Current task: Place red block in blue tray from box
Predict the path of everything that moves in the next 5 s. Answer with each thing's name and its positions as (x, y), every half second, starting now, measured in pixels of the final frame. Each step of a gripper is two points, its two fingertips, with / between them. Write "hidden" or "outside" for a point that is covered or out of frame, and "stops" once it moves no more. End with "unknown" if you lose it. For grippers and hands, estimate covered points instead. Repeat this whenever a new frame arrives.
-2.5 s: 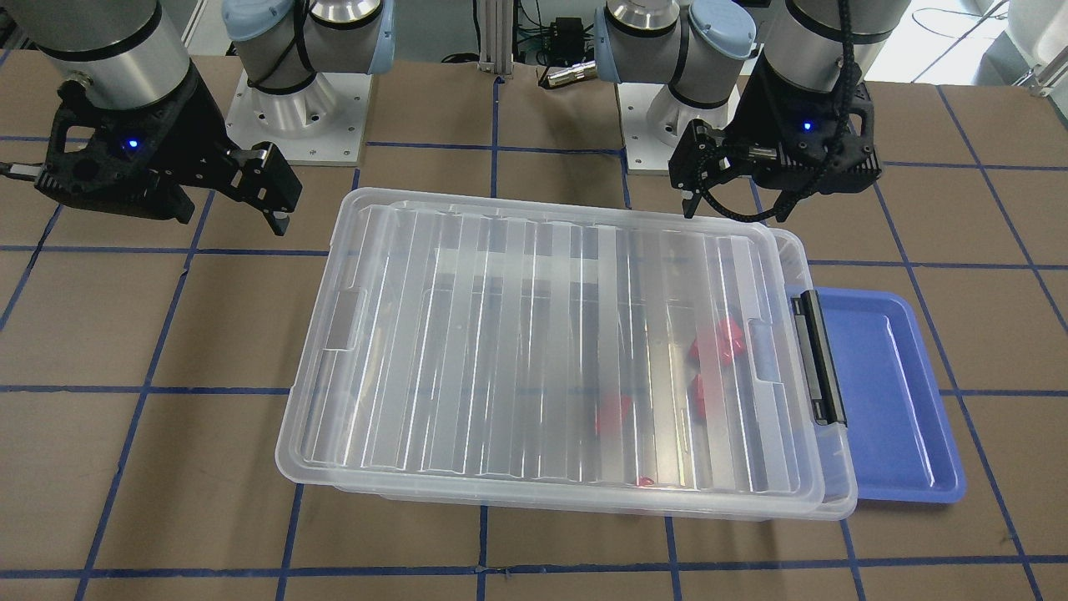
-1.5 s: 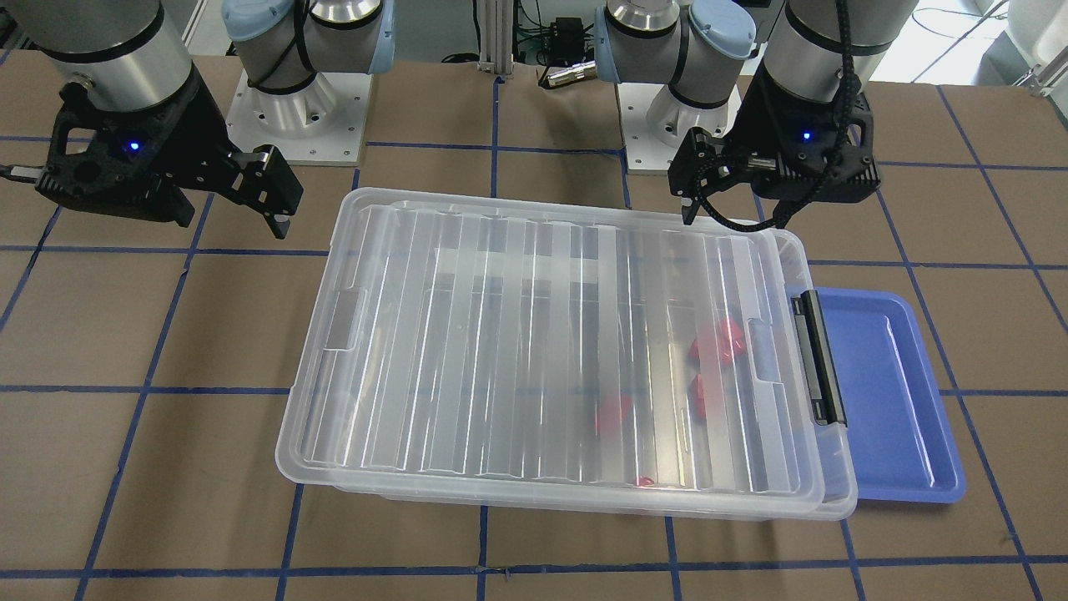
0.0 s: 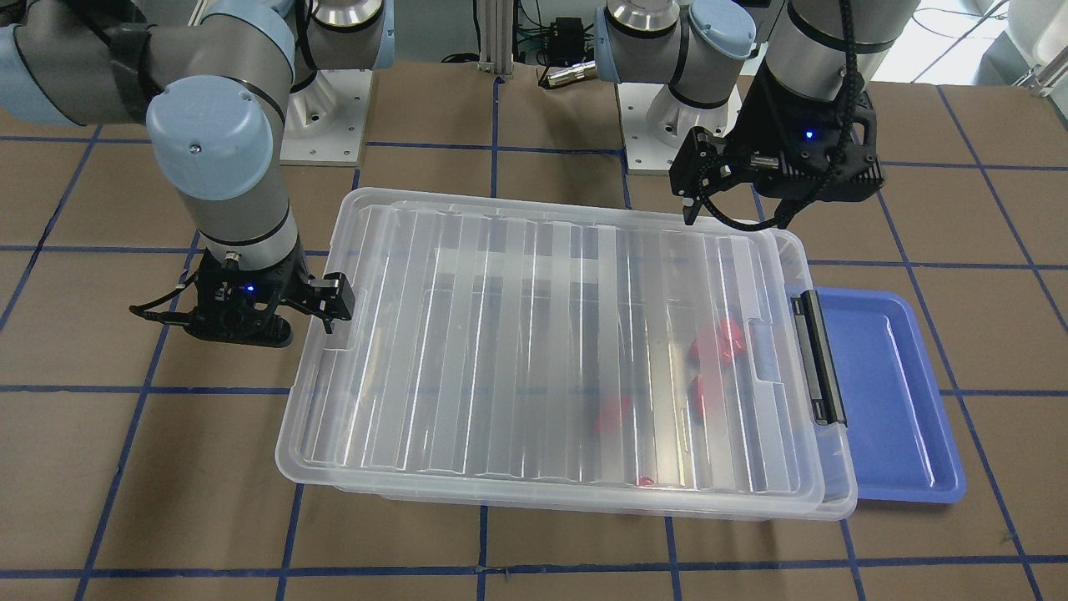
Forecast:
clear plastic box lid: (554, 347) (528, 347) (498, 345) (467, 343) (436, 341) (421, 339) (408, 338) (397, 337) stops
robot's left gripper: (772, 225)/(691, 221) (773, 226)/(692, 221) (782, 213)/(698, 209) (785, 221)/(702, 218) (775, 247)/(698, 245) (795, 292)/(719, 285) (776, 329)/(706, 322) (752, 351)/(688, 352) (742, 368)/(681, 372) (733, 372)/(674, 377) (728, 383)/(670, 388)
robot's right gripper: (331, 324)/(257, 316) (290, 331)/(215, 319) (236, 331)/(161, 313) (225, 331)/(150, 312) (204, 327)/(129, 305) (168, 311)/(95, 284) (195, 307)/(114, 286) (263, 265)/(179, 252) (270, 261)/(188, 248) stops

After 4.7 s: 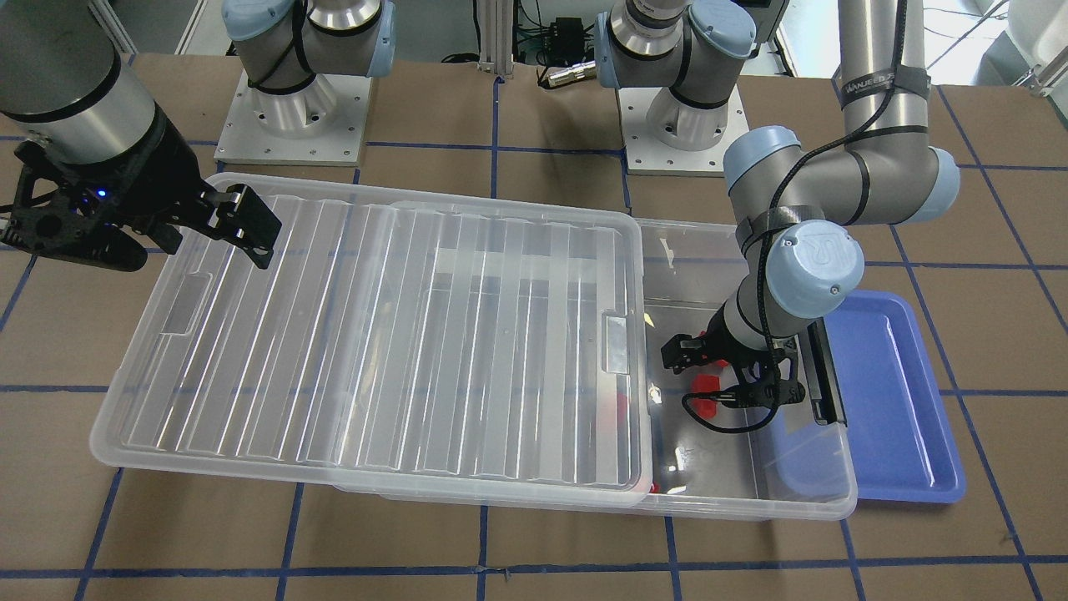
red block: (706, 394) (706, 394) (706, 394) (706, 394) (706, 394) (710, 392) (721, 386) (739, 374) (806, 355) (882, 358) (891, 366)
robot's left gripper: (731, 377)/(672, 382) (727, 384)/(670, 388) (723, 386)/(667, 388) (714, 389)/(670, 390) (718, 390)/(671, 391) (705, 391)/(679, 391) (714, 391)/(692, 391) (742, 360)/(718, 361) (835, 330)/(809, 331) (907, 346)/(886, 345) (860, 373)/(841, 372)
robot's right gripper: (272, 259)/(190, 246) (271, 259)/(190, 246) (272, 259)/(190, 246) (270, 260)/(188, 246) (265, 263)/(183, 249) (256, 265)/(173, 249) (256, 264)/(172, 248) (256, 264)/(171, 249) (253, 263)/(169, 247) (214, 267)/(130, 251) (97, 272)/(8, 255)

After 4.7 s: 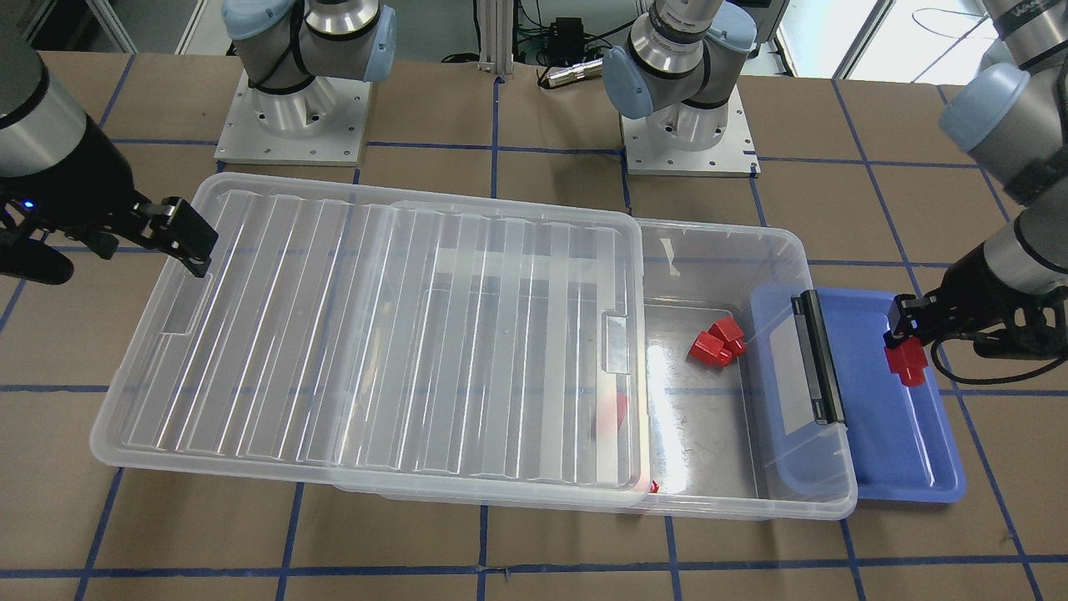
clear plastic box lid: (397, 337) (397, 337) (397, 337) (397, 337) (405, 338) (456, 342) (507, 347) (551, 351) stops
red block: (906, 359) (883, 370) (860, 381) (849, 386) stops
robot's left gripper: (894, 360)/(874, 359) (856, 378)/(836, 376) (905, 379)/(852, 375) (939, 336)/(871, 329) (866, 283)/(786, 281) (766, 252)/(688, 254) (781, 254)/(705, 259) (792, 239)/(718, 244) (788, 239)/(712, 242) (775, 236)/(698, 238) (771, 234)/(694, 236)
robot's right gripper: (181, 269)/(96, 254) (82, 275)/outside (110, 288)/(28, 274) (142, 285)/(65, 273) (157, 285)/(81, 274) (217, 295)/(140, 290) (287, 306)/(211, 304) (301, 310)/(224, 308) (304, 261)/(217, 253) (318, 241)/(232, 233) (318, 240)/(232, 233)

